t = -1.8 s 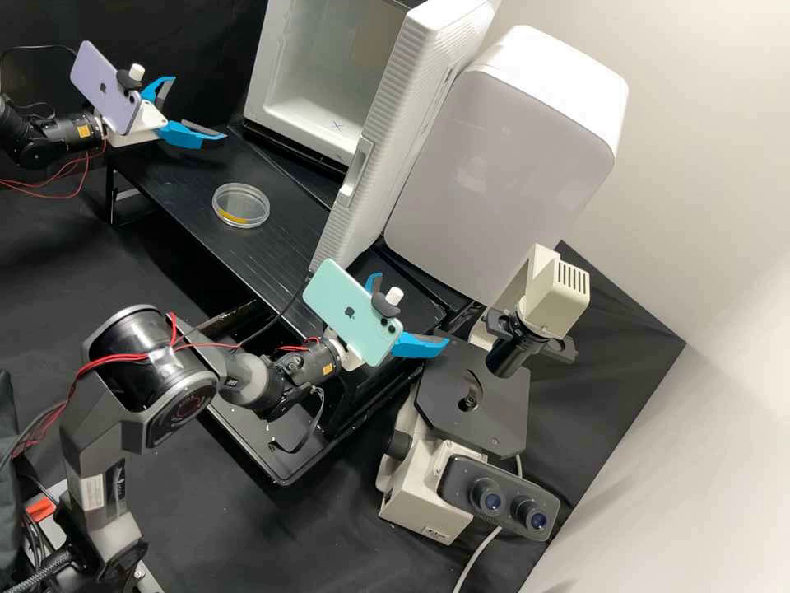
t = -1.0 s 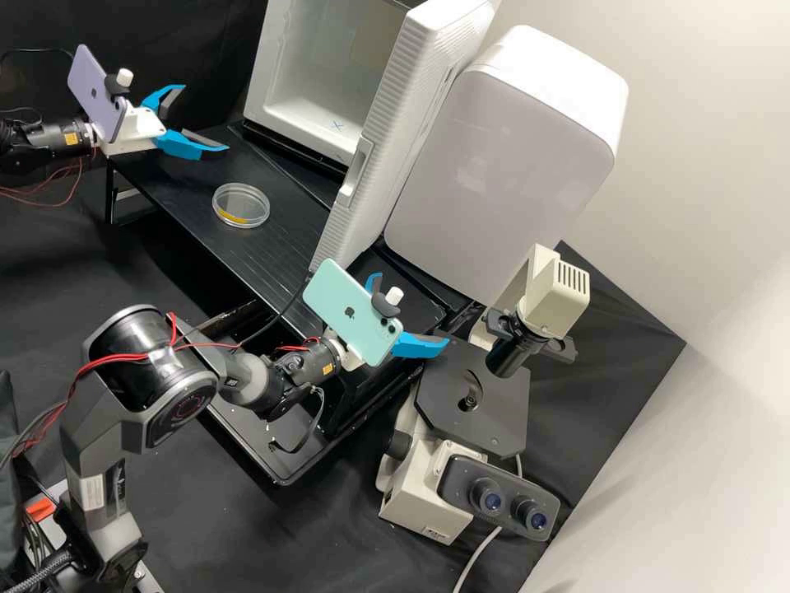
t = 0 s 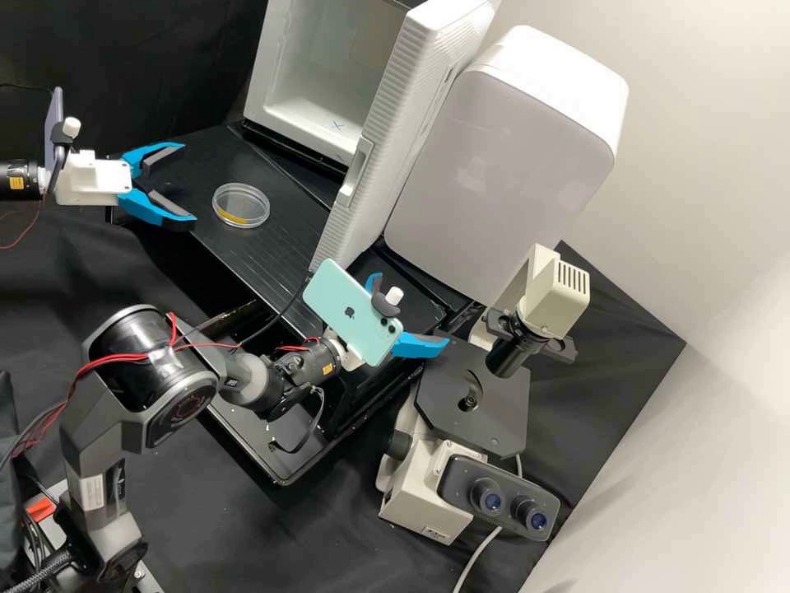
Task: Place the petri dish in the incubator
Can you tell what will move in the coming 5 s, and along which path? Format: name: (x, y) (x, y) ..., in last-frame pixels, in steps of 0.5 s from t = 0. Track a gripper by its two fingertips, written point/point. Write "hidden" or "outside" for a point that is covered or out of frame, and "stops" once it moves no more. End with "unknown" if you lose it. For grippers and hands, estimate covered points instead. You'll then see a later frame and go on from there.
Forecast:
robot's left gripper: (184, 217)/(172, 150) (188, 224)/(171, 160) (197, 224)/(179, 165) (203, 218)/(181, 160) (205, 224)/(183, 156) (207, 231)/(188, 163) (211, 228)/(190, 165) (223, 223)/(202, 167) (226, 234)/(215, 186) (229, 238)/(223, 190) (231, 232)/(222, 181)

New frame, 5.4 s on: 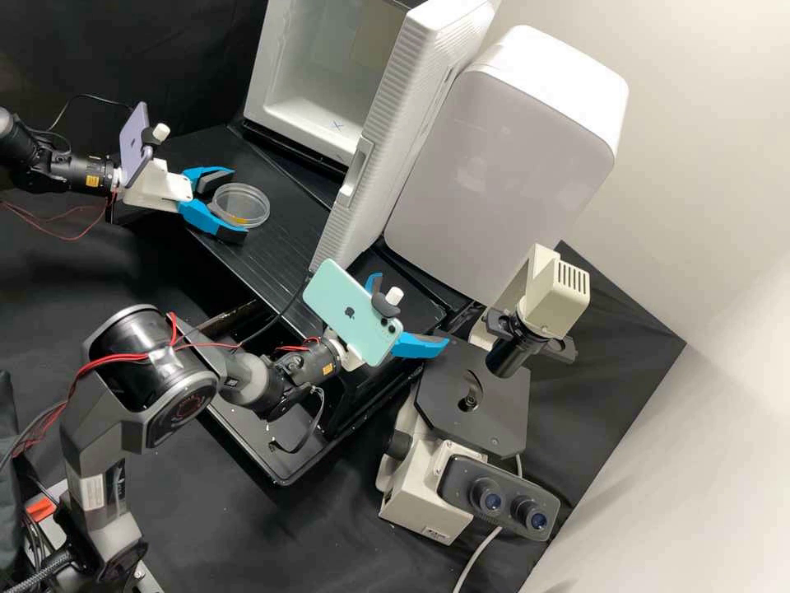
clear petri dish with yellow contents: (241, 205) (241, 205) (241, 205) (241, 205) (241, 205) (241, 205) (241, 205) (241, 205) (242, 205) (243, 196) (246, 172)
robot's left gripper: (236, 232)/(225, 180) (243, 217)/(238, 194) (242, 213)/(235, 190) (244, 217)/(238, 195) (245, 221)/(240, 198) (245, 221)/(240, 198) (245, 221)/(240, 198) (243, 217)/(237, 195) (243, 217)/(237, 195) (243, 215)/(236, 194) (244, 177)/(237, 158)

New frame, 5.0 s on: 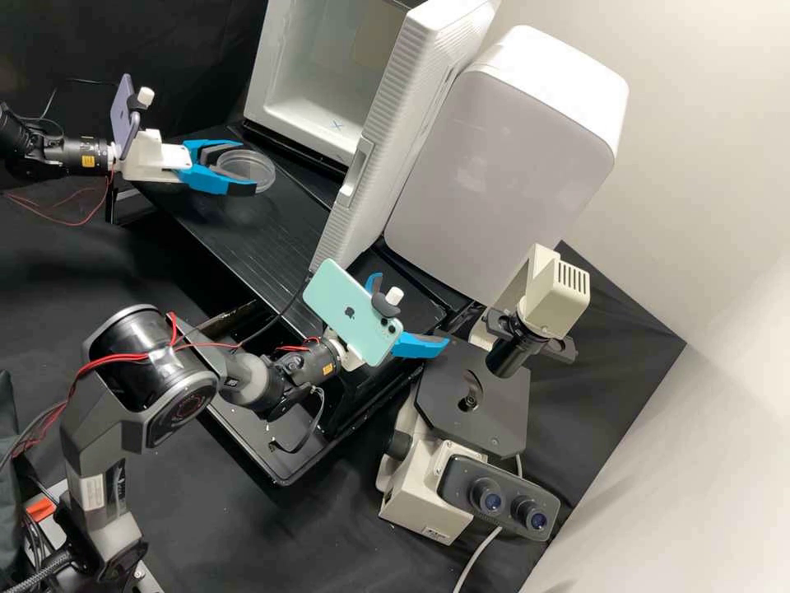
clear petri dish with yellow contents: (246, 172) (248, 145) (269, 133) (289, 122) (303, 119) (313, 122) (323, 124) (327, 125) (330, 124) (336, 120) (339, 123)
robot's left gripper: (244, 177)/(237, 158) (247, 154)/(238, 134) (270, 139)/(260, 117) (295, 127)/(280, 107) (311, 126)/(294, 109) (327, 119)/(308, 103) (334, 130)/(312, 113) (337, 137)/(315, 117) (339, 133)/(317, 113) (346, 130)/(324, 106) (357, 144)/(308, 90)

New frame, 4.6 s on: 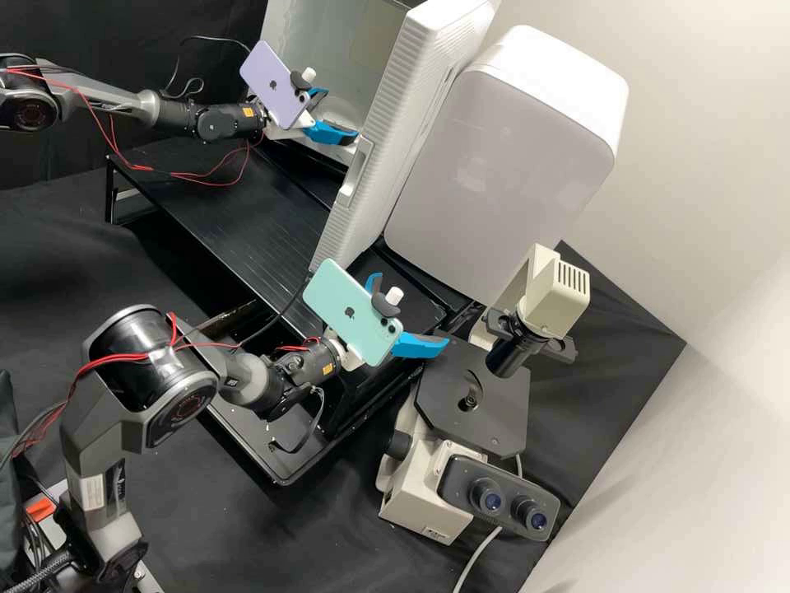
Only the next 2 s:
robot's left gripper: (347, 130)/(325, 106) (358, 147)/(311, 92) (360, 155)/(315, 106) (356, 154)/(310, 106) (333, 160)/(289, 106)

